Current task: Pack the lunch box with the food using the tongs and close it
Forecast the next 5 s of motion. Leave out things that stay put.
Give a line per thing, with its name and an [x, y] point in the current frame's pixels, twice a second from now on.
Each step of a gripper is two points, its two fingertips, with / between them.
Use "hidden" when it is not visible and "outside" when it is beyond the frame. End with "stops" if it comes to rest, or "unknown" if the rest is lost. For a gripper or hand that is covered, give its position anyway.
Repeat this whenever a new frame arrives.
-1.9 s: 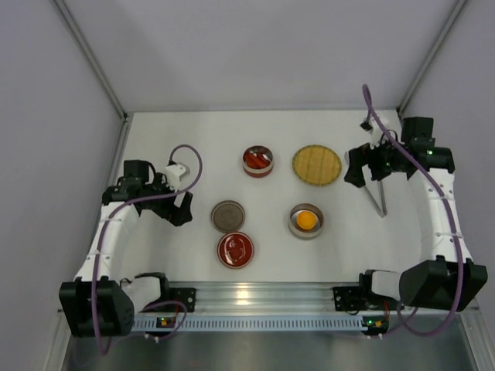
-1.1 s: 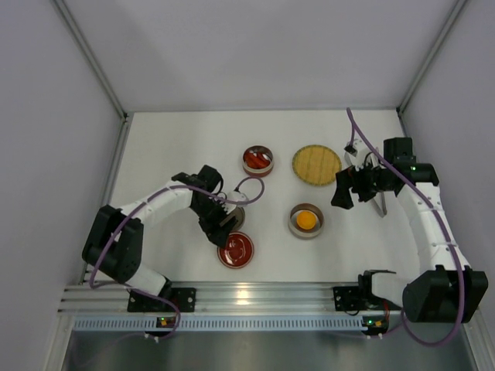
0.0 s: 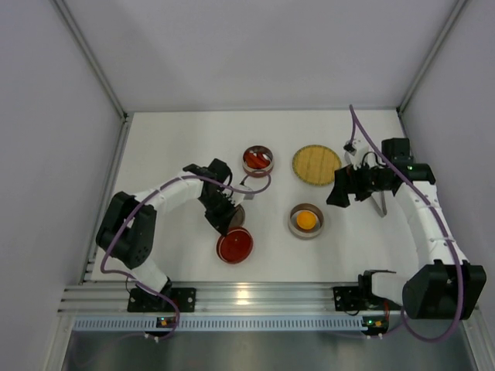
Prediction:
red round lid: [234, 245] [241, 229] [242, 224] [240, 214] [234, 232] [236, 244] [235, 256] [234, 260] [234, 261] [234, 255] [265, 212]
robot's left gripper: [226, 235]/[226, 235] [233, 216]/[233, 216] [237, 214]/[237, 214] [235, 204]/[235, 204] [233, 226]/[233, 226] [236, 235]/[236, 235] [240, 245]/[240, 245] [241, 247]/[241, 247] [241, 248]/[241, 248] [241, 241]/[238, 249] [181, 153]/[195, 165]
robot's right gripper: [327, 201]/[344, 192] [300, 202]/[308, 193] [272, 206]/[272, 197] [272, 199]/[270, 192] [296, 191]/[301, 158] [283, 228]/[271, 192] [263, 257]/[242, 226] [251, 259]/[237, 241] [244, 256]/[236, 246] [241, 254]/[237, 248] [282, 212]/[282, 207]

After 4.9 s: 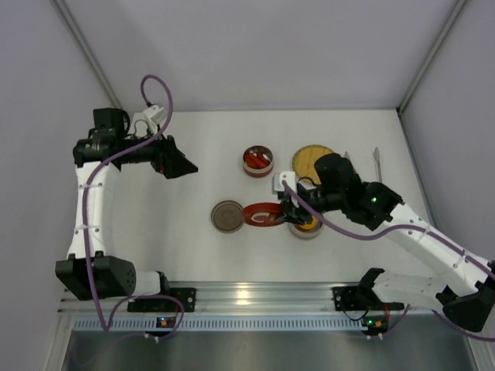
red round lid: [265, 214] [267, 198] [268, 185] [266, 186] [265, 186] [265, 188] [267, 189] [267, 182] [278, 134] [287, 121] [286, 121]
robot's left gripper: [187, 157]/[199, 169] [220, 180]/[229, 200] [251, 178]/[262, 193] [259, 179]/[271, 195] [254, 172]/[269, 189] [258, 179]/[270, 195] [259, 184]/[268, 196] [275, 181]/[279, 192] [241, 133]/[255, 158] [241, 147]/[249, 177] [267, 131]/[276, 162]
robot's right gripper: [274, 218]/[274, 212] [285, 200]/[287, 199] [272, 191]/[274, 191] [270, 190]/[271, 190] [269, 190]/[270, 191] [268, 191]/[269, 192] [269, 192]/[270, 192] [269, 182]/[269, 182] [276, 142]/[277, 139] [289, 127]/[292, 122] [285, 128]/[288, 124]

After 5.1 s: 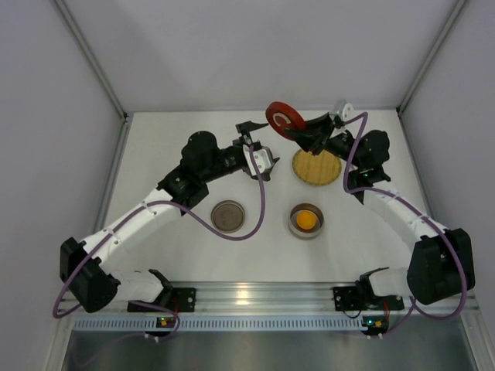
red round lid: [285, 121] [282, 124] [283, 123] [283, 123] [282, 120] [282, 119] [281, 120] [279, 124] [278, 122] [270, 118] [262, 116]
robot's left gripper: [269, 125]/[279, 156] [271, 114]/[283, 147] [274, 115]/[284, 147] [275, 136]/[279, 162] [269, 126]/[277, 151] [278, 127]/[285, 147] [276, 124]/[283, 140] [277, 126]/[281, 136] [275, 128]/[276, 130] [265, 121]/[266, 122] [264, 96]/[265, 97]
robot's right gripper: [285, 129]/[287, 124] [281, 131]/[283, 127] [282, 131]/[284, 127] [281, 130]/[283, 125] [281, 127]/[283, 122] [282, 126]/[283, 121] [280, 127]/[281, 122] [278, 131]/[279, 126] [277, 129]/[279, 125] [276, 144]/[280, 133] [311, 138]/[326, 125]

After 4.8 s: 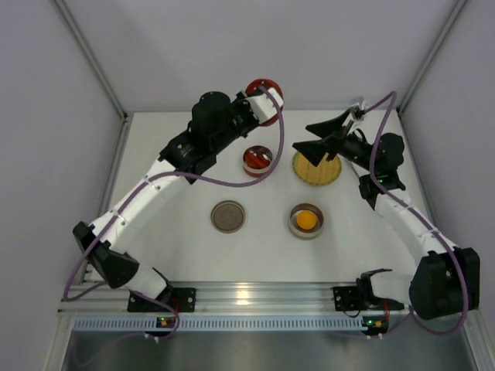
red round lid: [264, 102] [258, 145] [245, 148] [255, 156] [258, 159] [261, 163] [262, 174] [260, 186] [262, 205] [264, 233] [262, 244]
red container with sausages: [258, 161] [258, 161] [258, 161] [258, 161] [259, 162] [261, 165] [262, 177] [261, 188] [262, 207] [264, 235] [262, 246]
robot's left gripper: [258, 104]/[259, 105] [257, 141]/[258, 142] [244, 146]/[244, 146] [253, 154]/[253, 155] [257, 156]/[258, 157] [260, 159]/[261, 160] [262, 176]/[262, 178] [259, 183]/[260, 184] [263, 195]/[263, 196] [265, 231]/[265, 232] [257, 238]/[254, 247]
robot's right gripper: [294, 143]/[306, 126] [332, 146]/[349, 137] [329, 159]/[346, 151] [329, 159]/[346, 152] [328, 161]/[345, 154] stops

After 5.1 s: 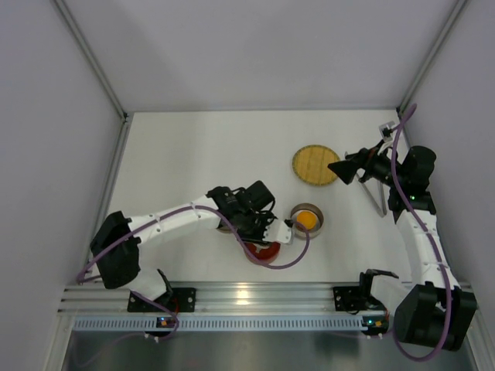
grey-brown round lid: [228, 216] [228, 216] hidden hidden hidden hidden [228, 216] [228, 216] [228, 214] [229, 207] [238, 179]
robot's left gripper: [258, 233]/[256, 242] [265, 230]/[264, 231] [245, 254]/[244, 255] [260, 240]/[259, 247] [254, 253]/[254, 253] [258, 248]/[257, 253] [261, 231]/[261, 246] [224, 207]/[227, 223] [225, 215]/[226, 228] [225, 221]/[226, 228] [238, 192]/[240, 197]

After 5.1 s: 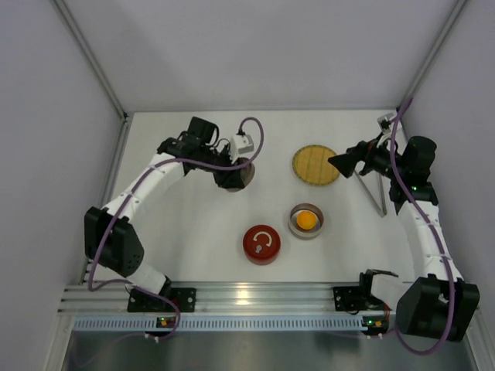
grey-brown round lid: [239, 175] [253, 178] [256, 194] [255, 206] [256, 212] [258, 216] [260, 211] [289, 173] [287, 149] [286, 148] [283, 151]
robot's left gripper: [243, 181]/[245, 187] [259, 180]/[258, 185] [257, 193]/[255, 196] [257, 209]/[255, 211] [258, 213]/[256, 215] [260, 214]/[258, 216] [255, 190]/[252, 198] [230, 155]/[245, 163] [257, 162]/[269, 166] [267, 154]/[281, 158] [268, 155]/[283, 159]
robot's right gripper: [329, 158]/[346, 150] [287, 166]/[296, 150] [287, 187]/[291, 158] [277, 205]/[275, 174] [264, 219]/[258, 190] [261, 217]/[259, 206] [265, 212]/[264, 206] [291, 170]/[293, 170] [289, 148]/[291, 149] [288, 149]/[289, 149] [284, 152]/[285, 152]

